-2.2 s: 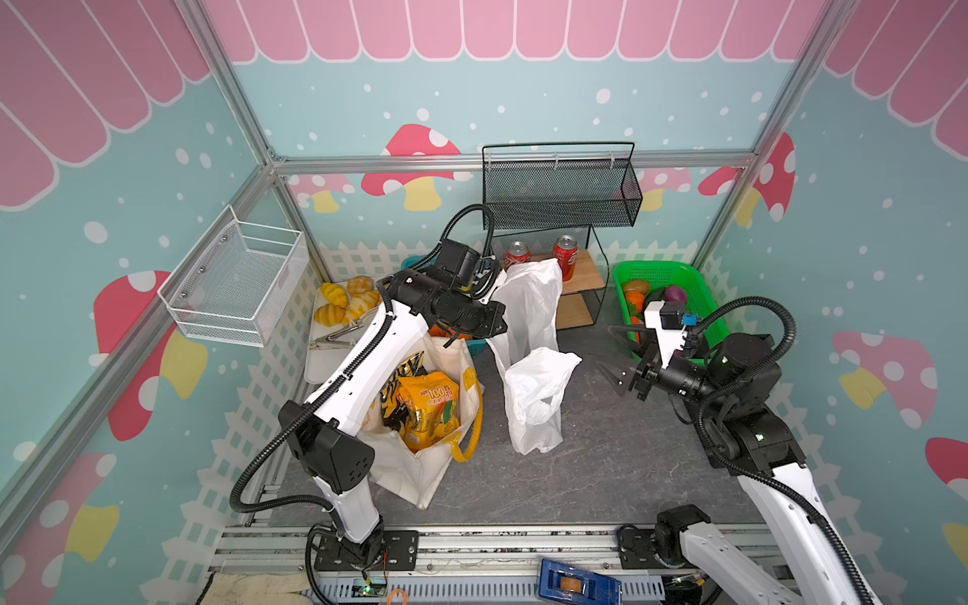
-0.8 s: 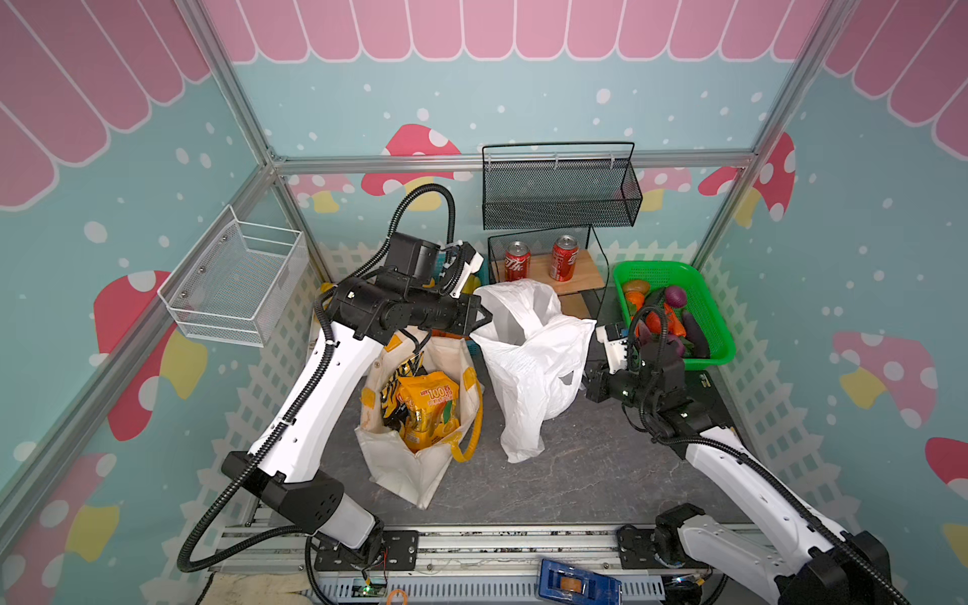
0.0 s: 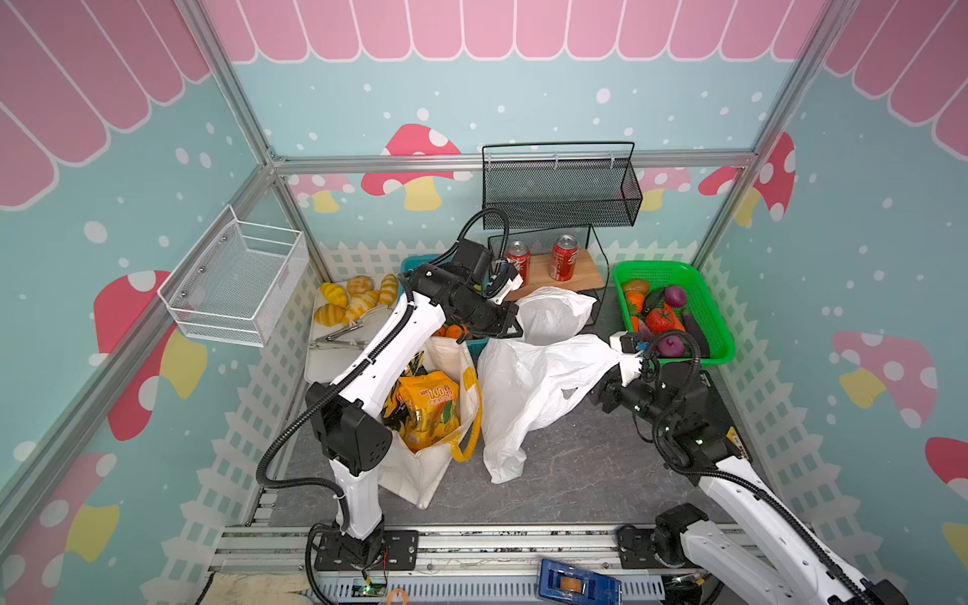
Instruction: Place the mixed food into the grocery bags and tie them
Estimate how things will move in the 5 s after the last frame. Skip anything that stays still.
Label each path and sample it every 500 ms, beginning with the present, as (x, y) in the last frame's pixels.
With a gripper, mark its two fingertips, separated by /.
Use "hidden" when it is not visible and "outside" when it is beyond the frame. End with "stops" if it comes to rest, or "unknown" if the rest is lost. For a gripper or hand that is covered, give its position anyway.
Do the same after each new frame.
red tomato: (662, 321) (662, 321) (662, 321) (661, 321) (656, 320) (653, 314) (623, 350) hidden hidden hidden hidden
robot's right gripper: (573, 369)/(590, 359) (607, 356)/(629, 353) (665, 309)/(697, 320) (653, 306)/(682, 315) (648, 311)/(668, 318) (652, 302)/(673, 308) (604, 343)/(624, 340) (545, 381)/(555, 367) (529, 380)/(545, 369) (532, 377)/(555, 358) (584, 359)/(615, 350)

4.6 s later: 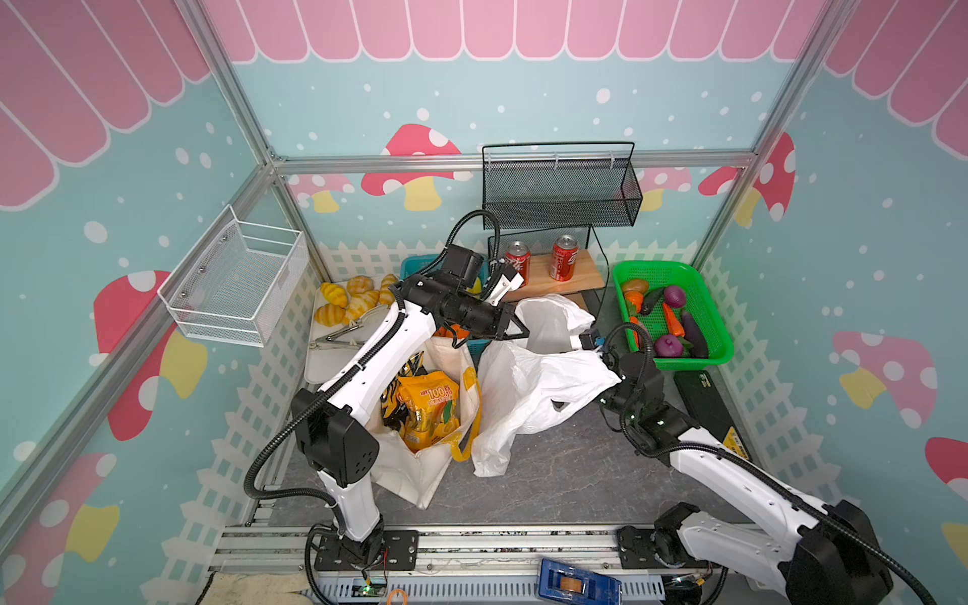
orange bell pepper: (634, 301) (634, 301) (634, 301) (634, 301) (634, 305) (635, 309) (636, 309) (638, 299) (634, 316) (597, 377) hidden
robot's right gripper: (535, 375)/(559, 356) (597, 353)/(629, 347) (648, 305)/(676, 313) (634, 285)/(650, 291) (624, 284)/(640, 290) (623, 291)/(645, 298) (622, 295)/(638, 299) (632, 282)/(647, 288) (637, 301)/(650, 307) (585, 356)/(595, 351) (534, 377)/(545, 371)

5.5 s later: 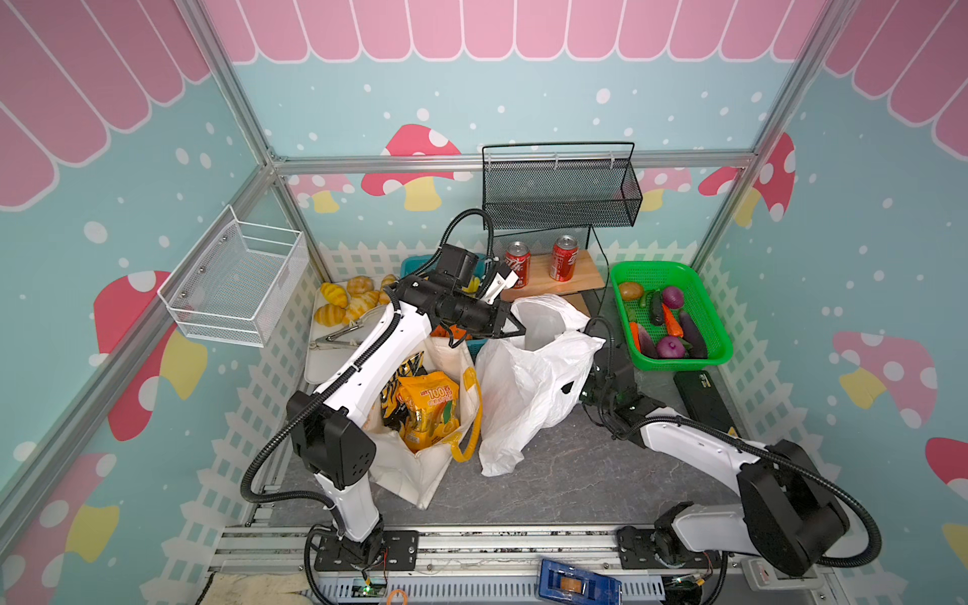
dark green cucumber: (655, 307) (655, 307) (655, 307) (655, 307) (655, 307) (653, 313) (655, 307) (634, 354) (612, 402) (596, 405) (584, 393)
robot's right gripper: (523, 375)/(544, 364) (574, 347)/(600, 335) (620, 324)/(651, 327) (651, 299)/(677, 305) (647, 302)/(664, 305) (645, 311)/(660, 314) (647, 306)/(658, 308) (628, 330)/(640, 331) (594, 394)/(602, 392) (580, 412)/(585, 409) (563, 377)/(569, 373)

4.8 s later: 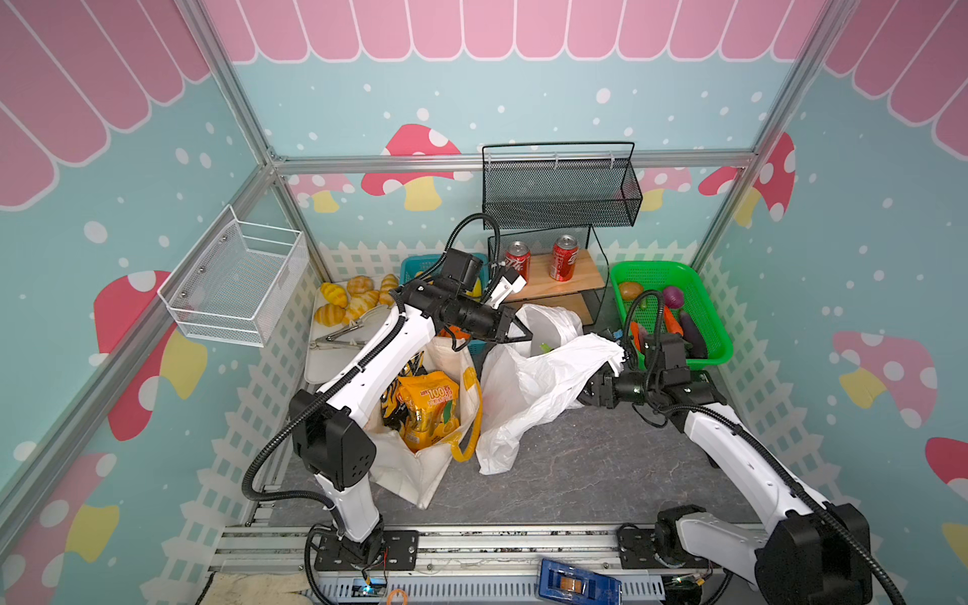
robot's left gripper: (530, 337)/(530, 337) (530, 337)/(531, 338) (526, 335)/(527, 335) (526, 334)/(527, 334) (527, 335)/(527, 335) (529, 336)/(529, 336) (523, 333)/(524, 333) (516, 328)/(516, 328) (515, 325)/(515, 325) (509, 320)/(509, 320) (509, 320)/(509, 320)
robot's right gripper: (566, 386)/(571, 382) (564, 362)/(571, 356) (577, 383)/(584, 377) (589, 375)/(594, 371) (571, 363)/(576, 360) (554, 368)/(561, 364) (564, 369)/(579, 364) (633, 334)/(656, 335) (663, 324)/(690, 329) (654, 339)/(682, 342) (660, 334)/(674, 336)

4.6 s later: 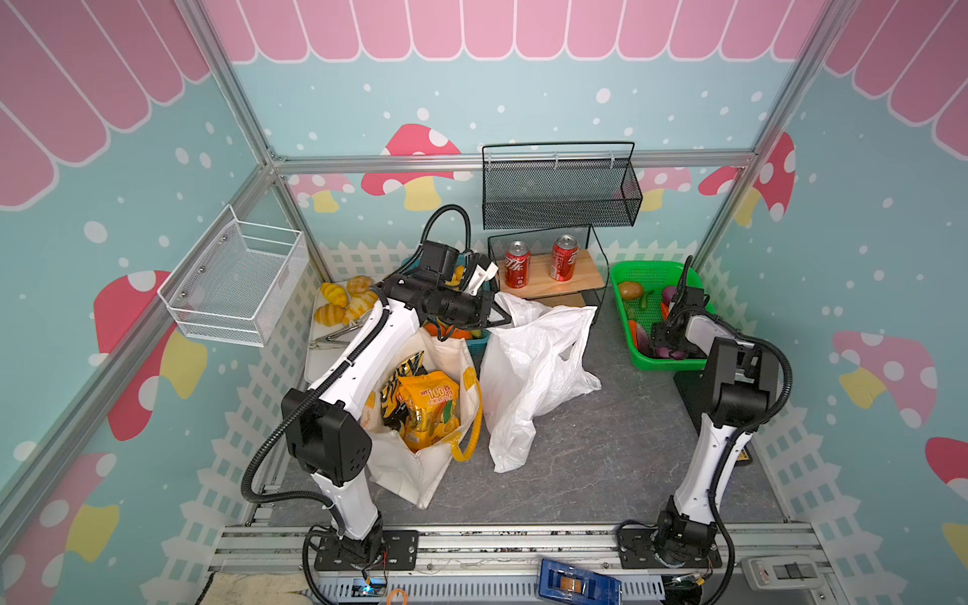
white plastic bag: (532, 374) (532, 374) (532, 374) (532, 374) (532, 374) (532, 374) (531, 374) (527, 380) (522, 386) stops
purple onion: (665, 348) (665, 349) (665, 349) (668, 344) (672, 334) (662, 332) (607, 360) hidden hidden hidden hidden
robot's left gripper: (509, 320)/(509, 320) (509, 320)/(510, 320) (510, 320)/(510, 320) (510, 320)/(510, 320) (510, 320)/(510, 320) (510, 320)/(510, 320) (510, 320)/(511, 320) (524, 329)/(525, 329) (535, 337)/(536, 337) stops
robot's right gripper: (655, 341)/(680, 343) (663, 324)/(677, 326) (661, 317)/(688, 323) (652, 343)/(682, 348) (651, 343)/(675, 347) (652, 308)/(675, 315) (578, 348)/(596, 343) (543, 378)/(552, 362) (523, 389)/(534, 370) (513, 404)/(522, 381) (512, 398)/(526, 378)

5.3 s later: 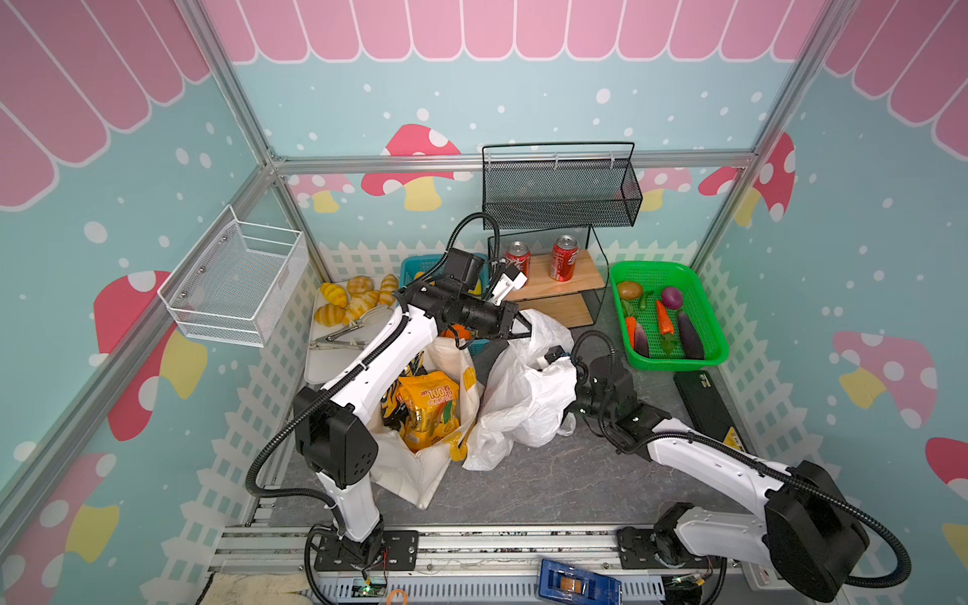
white plastic bag: (523, 390) (525, 391) (525, 392) (531, 392) (538, 392) (536, 384) (530, 382) (517, 378) (514, 390) (513, 390) (544, 378)
orange bell pepper: hidden hidden hidden hidden hidden hidden hidden hidden (531, 395) (529, 390) (564, 383)
dark green cucumber: hidden hidden hidden hidden hidden hidden hidden hidden (543, 401) (543, 395) (575, 390)
robot's left gripper: (535, 333)/(535, 333) (530, 331)/(531, 331) (530, 330)/(530, 330) (524, 327)/(531, 326) (481, 298)/(505, 301) (542, 368)/(565, 410) (569, 367)/(577, 389) (502, 345)/(503, 345) (496, 368)/(497, 369) (495, 365)/(496, 365) (528, 321)/(529, 322)
robot's right gripper: (515, 400)/(532, 374) (536, 388)/(559, 361) (534, 376)/(559, 353) (549, 356)/(550, 356) (558, 352)/(558, 352) (538, 349)/(538, 349) (538, 351)/(538, 351) (556, 351)/(568, 340) (528, 358)/(550, 331) (527, 357)/(539, 344) (598, 352)/(599, 352)

